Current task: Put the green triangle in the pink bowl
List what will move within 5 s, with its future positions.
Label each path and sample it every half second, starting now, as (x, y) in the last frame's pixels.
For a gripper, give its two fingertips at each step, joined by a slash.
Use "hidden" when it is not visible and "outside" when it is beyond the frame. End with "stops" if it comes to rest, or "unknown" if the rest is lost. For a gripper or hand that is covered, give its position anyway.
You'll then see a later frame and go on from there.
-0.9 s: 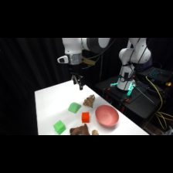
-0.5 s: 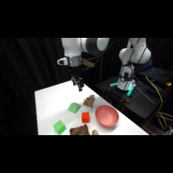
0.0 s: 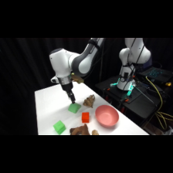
green rounded wedge block: (74, 108) (74, 108) (74, 108) (74, 108) (74, 108) (72, 107) (72, 107) (80, 103) (88, 104) (97, 108) (105, 112)
gripper: (70, 97)/(74, 103) (71, 101)/(74, 107) (77, 101)/(81, 108) (78, 102)/(82, 108) (79, 104)/(81, 107) (78, 104)/(78, 104) (78, 103)/(78, 104) (84, 100)/(84, 100) (97, 95)/(98, 96) (105, 100)/(106, 100) (108, 105)/(108, 105)

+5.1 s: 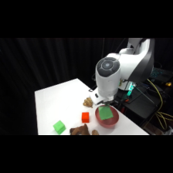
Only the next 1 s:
green rounded wedge block: (105, 113) (104, 114) (105, 118)
gripper: (108, 106)/(108, 106) (106, 106)/(107, 106) (100, 103)/(111, 106)

